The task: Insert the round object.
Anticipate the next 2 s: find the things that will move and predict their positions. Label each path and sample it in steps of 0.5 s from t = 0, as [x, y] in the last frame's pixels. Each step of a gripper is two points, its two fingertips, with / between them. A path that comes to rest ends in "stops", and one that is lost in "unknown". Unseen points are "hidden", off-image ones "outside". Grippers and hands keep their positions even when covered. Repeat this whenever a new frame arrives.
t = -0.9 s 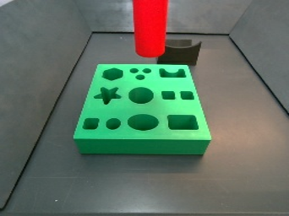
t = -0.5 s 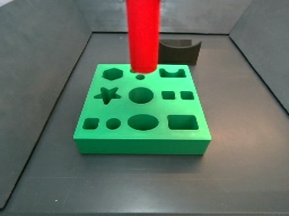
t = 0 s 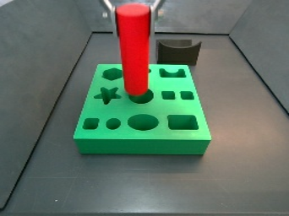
red cylinder peg: [135, 52] [139, 61] [138, 65] [141, 73] [146, 80]
robot gripper: [117, 37]/[151, 36] [121, 46]/[157, 46] [121, 50]/[155, 50] [125, 58]/[158, 58] [130, 65]/[163, 65]

